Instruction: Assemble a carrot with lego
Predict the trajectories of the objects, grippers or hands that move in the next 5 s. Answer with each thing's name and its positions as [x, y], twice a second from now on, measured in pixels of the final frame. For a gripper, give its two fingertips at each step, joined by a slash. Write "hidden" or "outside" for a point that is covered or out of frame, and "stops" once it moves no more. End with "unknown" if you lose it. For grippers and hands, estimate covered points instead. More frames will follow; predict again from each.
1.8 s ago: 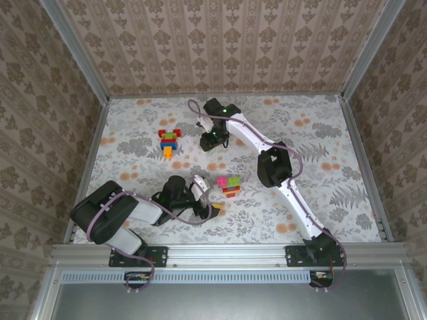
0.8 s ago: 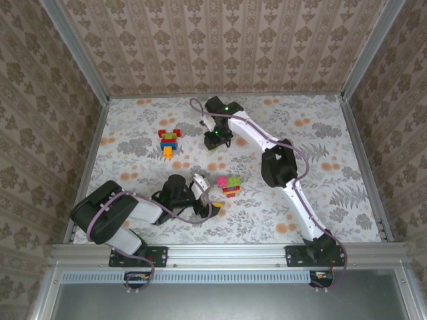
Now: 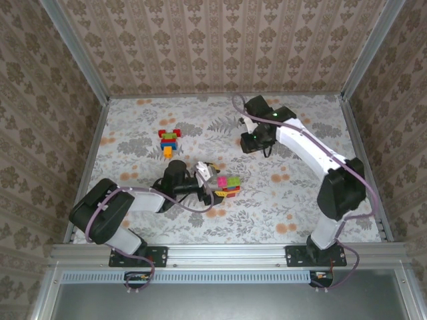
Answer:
robot's left gripper: [219, 173]/[226, 193] [229, 177]/[233, 198] [232, 182]/[234, 193] [232, 182]/[233, 189] [232, 181]/[234, 188] stops
robot's right gripper: [246, 149]/[252, 147] [256, 157]/[262, 155] [261, 164]/[267, 163] [259, 172]/[265, 171] [247, 175]/[253, 174] [241, 176]/[247, 175] [238, 178]/[244, 177] [237, 177]/[243, 177] [238, 177]/[244, 176] [239, 177]/[246, 176] [236, 179]/[248, 177]

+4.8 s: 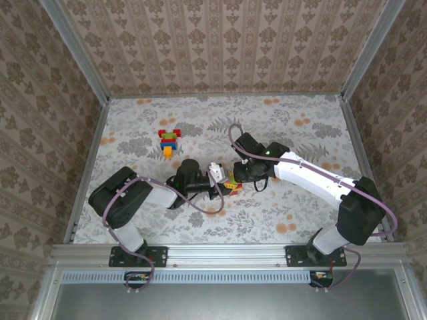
lego stack with pink and green top: [233, 183] [231, 180] [230, 177] [219, 166] [206, 152] [201, 144] [199, 140] [201, 141] [202, 141] stops
small lime green brick: hidden hidden [237, 164] [226, 152] [213, 138] [208, 130] [206, 128] [208, 129] [211, 131] [213, 133] [215, 134]
robot's left gripper: [233, 179]/[235, 186] [233, 178]/[235, 185] [229, 172]/[232, 178] [211, 166]/[216, 169] [203, 146]/[208, 147] [197, 134]/[202, 134] [196, 136]/[202, 135] [198, 137]/[204, 136] [199, 140]/[208, 136] [190, 143]/[206, 137] [124, 140]/[147, 133]
robot's right gripper: [239, 177]/[245, 176] [235, 175]/[252, 172] [256, 156]/[275, 155] [254, 169]/[272, 167] [254, 172]/[271, 170] [252, 175]/[268, 172] [250, 176]/[265, 173] [250, 176]/[265, 174] [250, 177]/[265, 175] [251, 177]/[266, 174] [266, 162]/[288, 160]

